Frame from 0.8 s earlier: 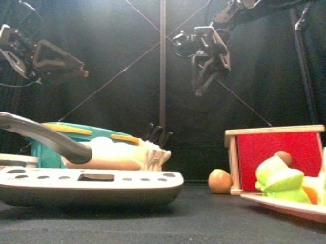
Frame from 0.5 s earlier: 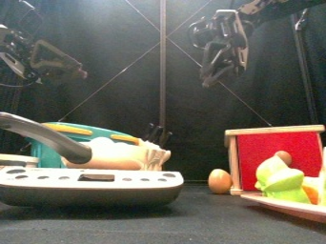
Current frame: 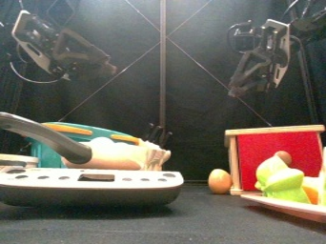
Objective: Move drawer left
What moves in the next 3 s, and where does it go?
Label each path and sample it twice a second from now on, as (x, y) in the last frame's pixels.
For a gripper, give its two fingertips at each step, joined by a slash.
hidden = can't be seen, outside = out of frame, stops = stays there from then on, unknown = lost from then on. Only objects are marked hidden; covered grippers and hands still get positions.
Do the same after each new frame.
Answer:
red wooden drawer box: (277, 161) (277, 161) (277, 161) (277, 161) (266, 161) (255, 162) (244, 163)
brown toy eggshell: (220, 181) (220, 181) (220, 181) (220, 181) (213, 182) (207, 182) (200, 182)
left gripper: (115, 69)/(113, 73) (165, 69)/(163, 84) (208, 92)/(200, 106) (214, 99)/(205, 114) (212, 108)/(203, 122) (211, 118)/(200, 131) (209, 128)/(198, 140)
right gripper: (230, 94)/(234, 95) (243, 111)/(248, 113) (262, 128)/(267, 129) (299, 111)/(305, 111) (294, 119)/(299, 119) (289, 127)/(293, 127) (283, 135)/(288, 135)

